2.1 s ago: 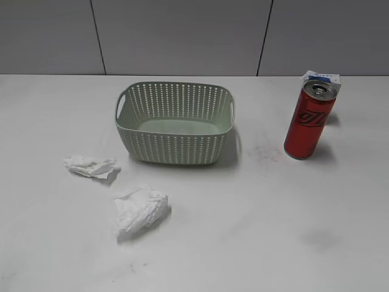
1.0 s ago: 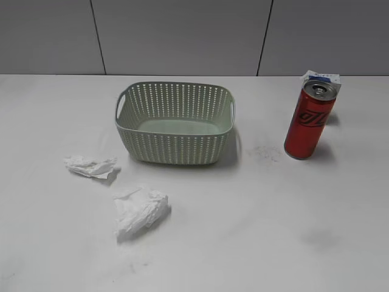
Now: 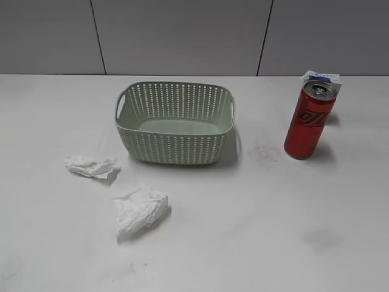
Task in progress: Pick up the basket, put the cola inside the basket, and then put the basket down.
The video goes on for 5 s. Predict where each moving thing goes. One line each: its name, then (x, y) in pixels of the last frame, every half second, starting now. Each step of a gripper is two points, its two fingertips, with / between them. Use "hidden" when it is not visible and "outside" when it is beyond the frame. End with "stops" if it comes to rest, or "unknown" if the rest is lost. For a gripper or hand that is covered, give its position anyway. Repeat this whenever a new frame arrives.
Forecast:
green plastic basket: (175, 123) (175, 123) (175, 123) (175, 123) (173, 123) (173, 116) (172, 116) (171, 133) (184, 148) (183, 144) (181, 143)
robot's left gripper: outside outside (48, 69)/(84, 74) (103, 91)/(132, 96) (110, 110)/(129, 113) (124, 112)/(124, 112) (126, 83)/(126, 83) (101, 138)/(101, 138) (124, 136)/(124, 136) (121, 130)/(121, 130) (121, 130)/(121, 130)
robot's right gripper: outside outside outside outside outside outside outside outside outside (315, 61)/(356, 61) (301, 90)/(338, 91)

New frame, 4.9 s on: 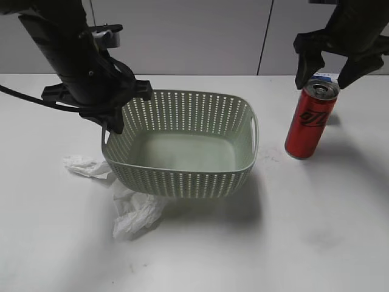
green plastic basket: (181, 144) (186, 141) (187, 140) (187, 140) (187, 140) (188, 140) (189, 141) (190, 141) (189, 145) (188, 138) (188, 135)
red cola can: (310, 120) (310, 120) (309, 120) (308, 71) (307, 23) (278, 36) (231, 90) (186, 143) (189, 166) (188, 159) (188, 156)
robot's left gripper: (121, 130)/(121, 130) (126, 129)/(126, 129) (126, 129)/(126, 129) (126, 129)/(126, 129) (126, 129)/(126, 129) (129, 130)/(129, 130) (129, 131)/(129, 131) (129, 131)/(129, 131) (128, 135)/(128, 135) (130, 134)/(130, 134) (132, 126)/(132, 126)
robot's right gripper: (301, 87)/(339, 88) (296, 100)/(332, 102) (298, 111)/(328, 112) (301, 107)/(330, 108) (325, 9)/(359, 16) outside/(306, 5) (206, 88)/(237, 96) (188, 100)/(226, 108) (272, 54)/(311, 54) (385, 127)/outside outside

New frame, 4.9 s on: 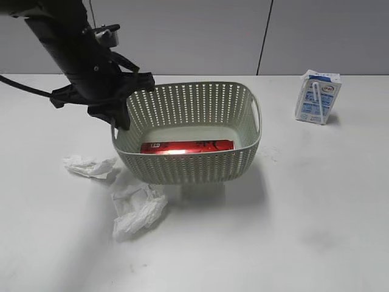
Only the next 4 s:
green plastic basket: (187, 133) (192, 144) stops
red cola can: (187, 153) (192, 163) stops
robot's left gripper: (128, 127)/(128, 127) (138, 137)/(138, 137) (140, 138)/(142, 138) (110, 110)/(146, 106) outside/(13, 82) outside outside stops

